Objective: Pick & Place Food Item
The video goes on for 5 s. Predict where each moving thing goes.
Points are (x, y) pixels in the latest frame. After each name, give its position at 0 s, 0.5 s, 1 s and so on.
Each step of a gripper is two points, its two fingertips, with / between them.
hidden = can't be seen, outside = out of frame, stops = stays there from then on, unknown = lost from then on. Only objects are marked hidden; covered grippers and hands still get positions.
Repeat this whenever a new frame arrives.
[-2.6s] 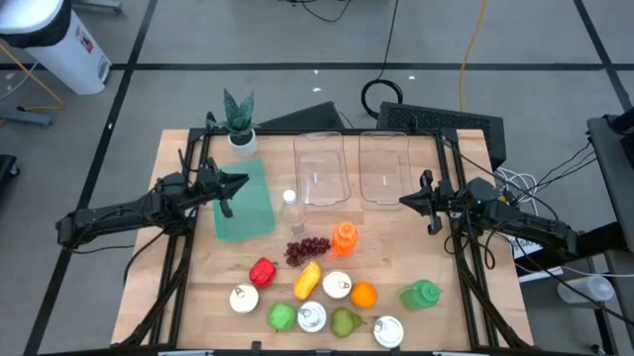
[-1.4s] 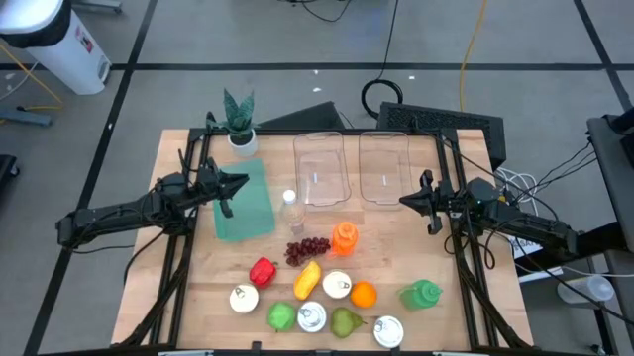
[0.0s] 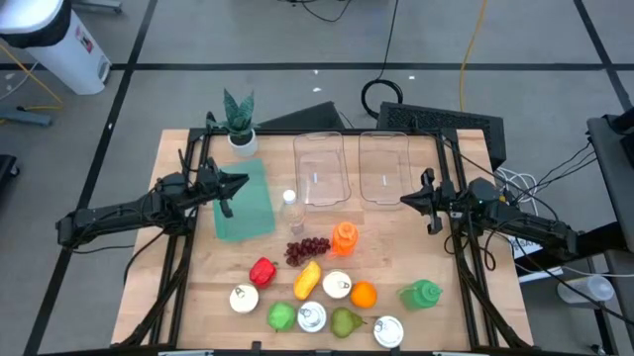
robot's right gripper: (399, 200)/(399, 200) (399, 200)/(399, 199) (400, 199)/(400, 199) (406, 194)/(406, 194) (417, 184)/(417, 184) (421, 184)/(421, 184) (425, 207)/(425, 207) (425, 255)/(425, 255) (426, 275)/(425, 270) (430, 288)/(425, 263) (433, 294)/(430, 268)

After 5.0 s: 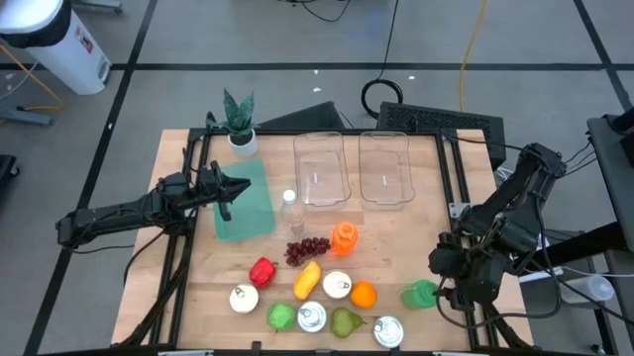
green bottle: (420, 295) (420, 295) (420, 295) (420, 294) (419, 293) (418, 291) (417, 287) (416, 283) (415, 282) (412, 279) (407, 269)
robot's right gripper: (433, 294)/(430, 268) (439, 294)/(433, 269) (440, 293)/(434, 268) (431, 292)/(427, 266) (434, 298)/(428, 269) (426, 289)/(422, 261) (424, 284)/(420, 261) (421, 276)/(420, 267) (421, 274)/(420, 270) (415, 273)/(414, 269) (413, 268)/(412, 264)

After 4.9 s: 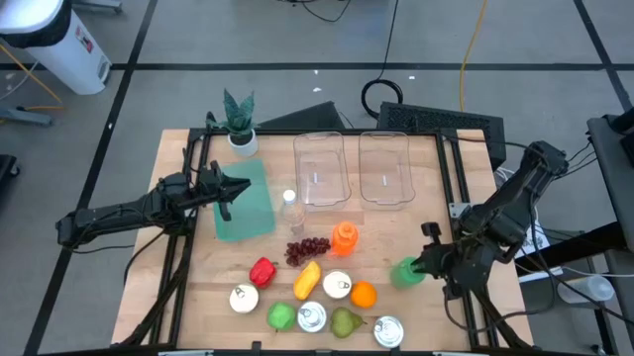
green bottle: (408, 273) (402, 255) (395, 208) (401, 178) (401, 177) (399, 181) stops
robot's right gripper: (414, 270)/(413, 266) (411, 253)/(409, 250) (402, 197)/(402, 194) (405, 163)/(406, 160) (404, 161)/(405, 159) (395, 169)/(396, 166) (394, 175)/(396, 172) (393, 175)/(397, 168) (396, 169)/(402, 157) (405, 158)/(411, 142) (417, 191)/(416, 190)

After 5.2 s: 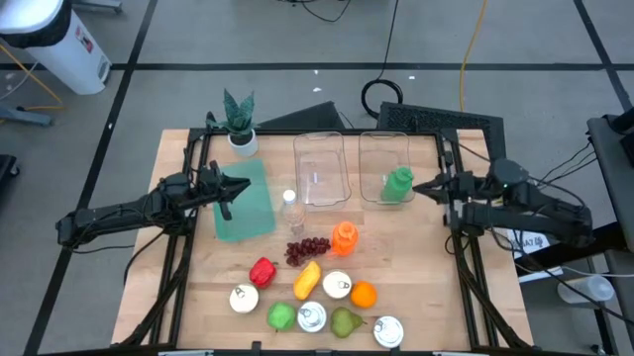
robot's left gripper: (250, 180)/(251, 183) (250, 180)/(251, 183) (251, 181)/(251, 184) (251, 181)/(251, 184) (253, 189)/(253, 192) (252, 197)/(252, 200) (251, 196)/(252, 199) (256, 204)/(256, 207) (284, 251)/(283, 255) (299, 256)/(301, 267) (294, 246)/(302, 263)
robot's right gripper: (413, 188)/(413, 188) (400, 204)/(400, 204) (403, 229)/(403, 229) (404, 233)/(404, 233) (404, 233)/(404, 233) (399, 222)/(399, 222) stops

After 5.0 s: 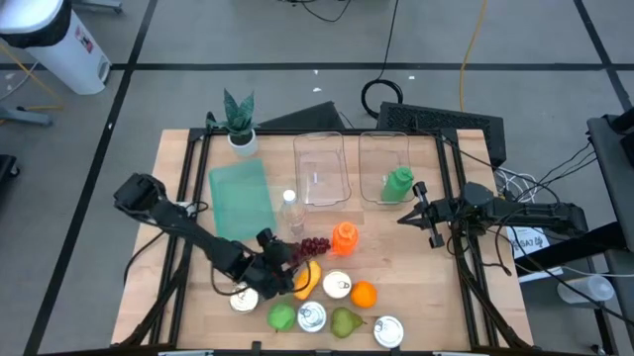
bunch of purple grapes: (306, 250) (306, 250) (306, 250) (304, 249) (286, 243) (269, 237) (249, 204) (238, 161) (259, 153) (290, 152) (321, 151)
robot's left gripper: (294, 246)/(302, 263) (294, 240)/(302, 257) (295, 246)/(298, 261) (296, 256)/(297, 259) (291, 260)/(291, 264) (265, 241)/(266, 245) (242, 204)/(243, 209) (225, 151)/(227, 155) (252, 140)/(254, 143) (304, 125)/(306, 128) (316, 142)/(317, 145)

